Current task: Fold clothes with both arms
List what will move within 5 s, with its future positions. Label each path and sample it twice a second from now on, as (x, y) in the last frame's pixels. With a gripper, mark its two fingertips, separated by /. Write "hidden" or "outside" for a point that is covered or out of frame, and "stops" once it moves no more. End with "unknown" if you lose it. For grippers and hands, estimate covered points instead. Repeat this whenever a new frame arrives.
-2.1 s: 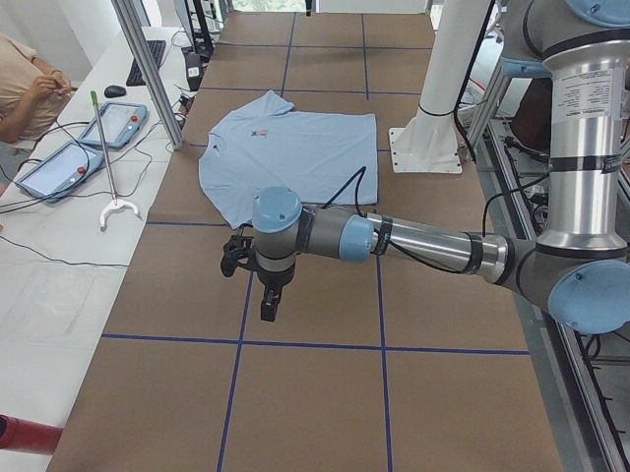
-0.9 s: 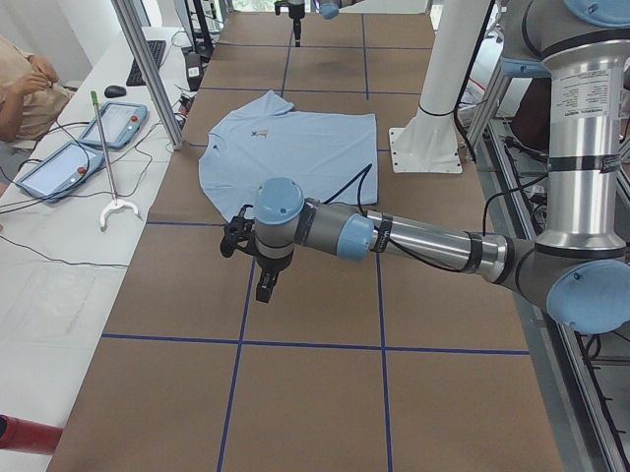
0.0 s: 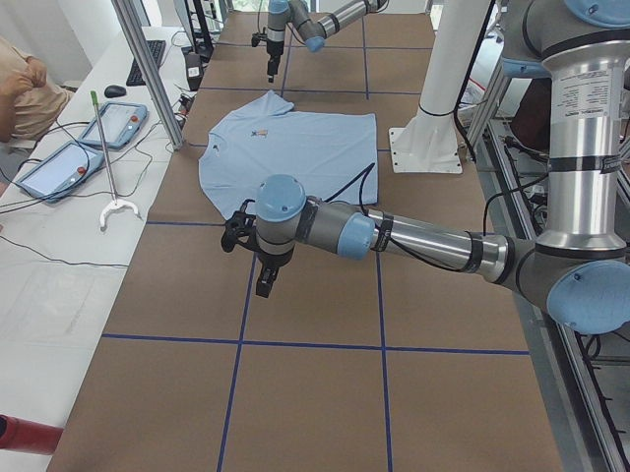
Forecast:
robot's left gripper: (266, 290)/(278, 258) (266, 289)/(278, 257) (266, 289)/(279, 257) (266, 288)/(279, 256) (268, 287)/(280, 255) (267, 285)/(279, 253) (247, 261)/(261, 231) (236, 232)/(245, 204) (241, 236)/(246, 212) (240, 234)/(243, 213) (235, 230)/(238, 211)
robot's right gripper: (267, 90)/(271, 83) (267, 95)/(271, 89) (268, 93)/(269, 93) (266, 101)/(266, 101) (261, 118)/(261, 118) (255, 123)/(255, 123) (249, 123)/(254, 119) (259, 115)/(267, 110) (271, 102)/(278, 99) (277, 95)/(283, 92) (277, 93)/(283, 90)

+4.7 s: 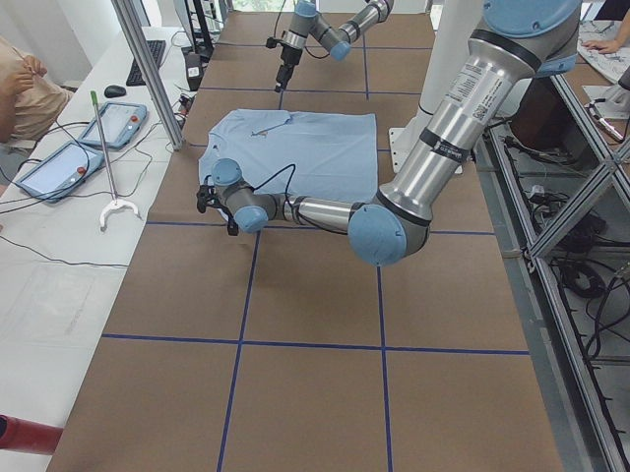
robot's left gripper: (236, 232)/(239, 212) (235, 230)/(238, 212) (235, 232)/(238, 216) (235, 224)/(236, 219) (234, 219)/(234, 218) (231, 227)/(233, 217) (227, 232)/(230, 219) (229, 232)/(231, 219) (230, 223)/(230, 222) (235, 200)/(235, 199) (245, 179)/(245, 179)

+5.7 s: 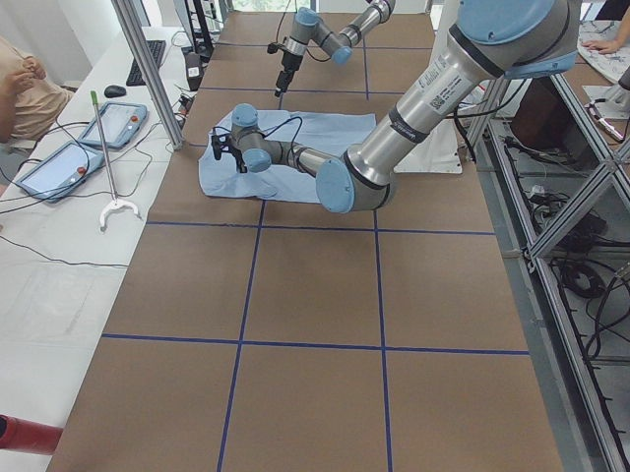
robot's left gripper: (240, 170)/(239, 169) (251, 159)/(248, 147) (276, 146)/(272, 123) (280, 144)/(276, 121) (282, 146)/(278, 123) (281, 147)/(277, 124) (280, 147)/(276, 124) (296, 143)/(292, 120) (347, 168)/(341, 147) (365, 187)/(357, 169) (369, 197)/(361, 183)
robot's right gripper: (277, 98)/(283, 93) (285, 100)/(290, 96) (327, 112)/(333, 104) (356, 118)/(365, 109) (365, 119)/(375, 111) (370, 121)/(378, 114) (374, 118)/(374, 118) (373, 117)/(373, 117) stops

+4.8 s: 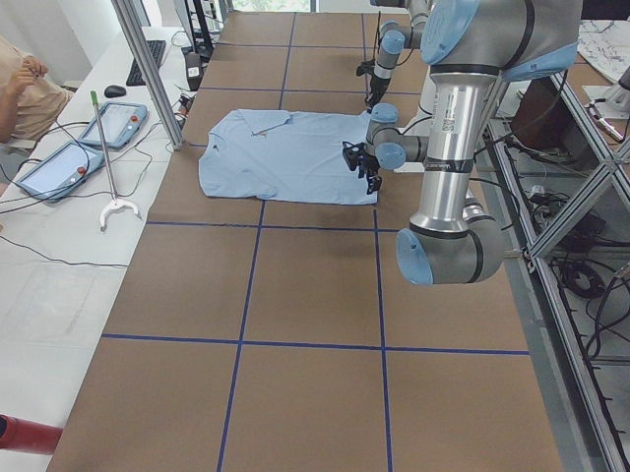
light blue t-shirt: (289, 157) (289, 157) (289, 157) (289, 157) (290, 156) (290, 156) (286, 155) (281, 155) (276, 155) (269, 155) (263, 155)
robot's left gripper: (368, 194)/(360, 179) (370, 202)/(363, 189) (373, 203)/(367, 193) (376, 205)/(372, 196) (376, 199)/(376, 199) (380, 191)/(380, 191) (390, 172)/(390, 172) (369, 153)/(369, 153) (324, 148)/(324, 148) (284, 156)/(284, 156) (256, 164)/(256, 163)
robot's right gripper: (369, 114)/(369, 114) (369, 114)/(369, 114) (369, 115)/(369, 114) (369, 115)/(369, 114) (369, 114)/(369, 114) (368, 111)/(368, 111) (374, 100)/(374, 100) (360, 90)/(360, 90) (325, 86)/(325, 86) (288, 85)/(288, 85) (261, 96)/(261, 96)

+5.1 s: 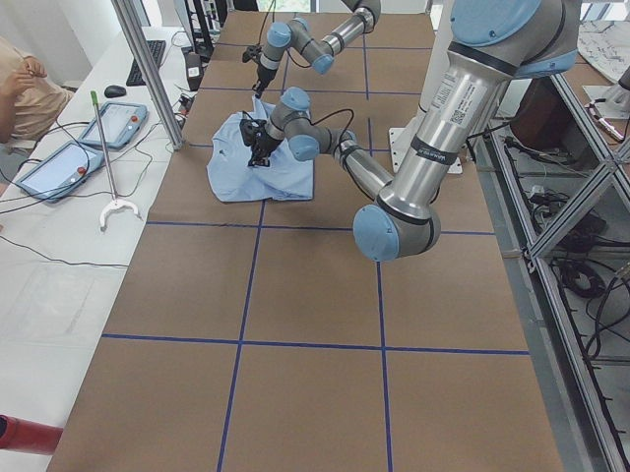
light blue t-shirt: (261, 155) (260, 156) (259, 156) (259, 156) (259, 156) (259, 156) (259, 156) (259, 156) (259, 156) (276, 149) (298, 140)
robot's left gripper: (251, 166)/(251, 165) (236, 177)/(236, 177) (231, 183)/(231, 183) (225, 192)/(224, 189) (224, 187)/(222, 177) (226, 179)/(224, 168) (226, 179)/(224, 168) (227, 177)/(225, 166) (228, 180)/(226, 169) (228, 181)/(226, 170) (231, 172)/(230, 160)
robot's right gripper: (258, 98)/(258, 98) (251, 102)/(251, 102) (248, 103)/(248, 103) (246, 104)/(246, 103) (257, 106)/(263, 101) (288, 109)/(294, 105) (294, 111)/(301, 106) (297, 114)/(304, 109) (298, 114)/(302, 112) (298, 109)/(298, 109) (328, 96)/(328, 96)

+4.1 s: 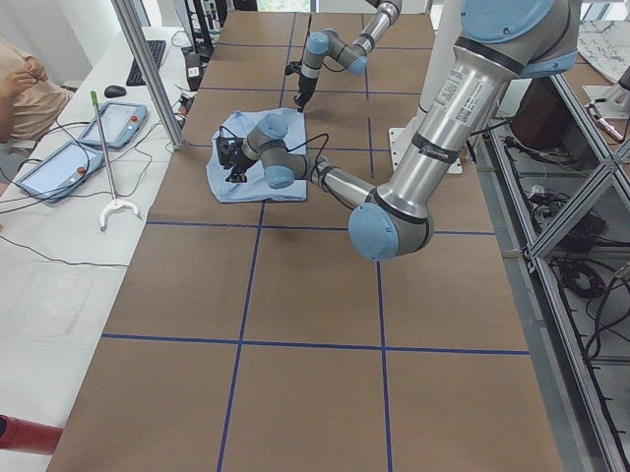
light blue t-shirt: (259, 156) (281, 147) (303, 138) (323, 130) (331, 130) stops
robot's left gripper: (228, 181)/(226, 170) (228, 179)/(226, 168) (233, 170)/(231, 158) (251, 158)/(249, 146) (272, 147)/(269, 134) (305, 149)/(300, 135) (333, 160)/(327, 148) (339, 170)/(332, 160) (337, 176)/(331, 166) stops
robot's right gripper: (299, 113)/(300, 112) (300, 106)/(300, 106) (338, 94)/(338, 94) (384, 96)/(384, 95) (398, 96)/(400, 93) (363, 92)/(371, 84) (322, 87)/(331, 80) (316, 87)/(325, 80) stops

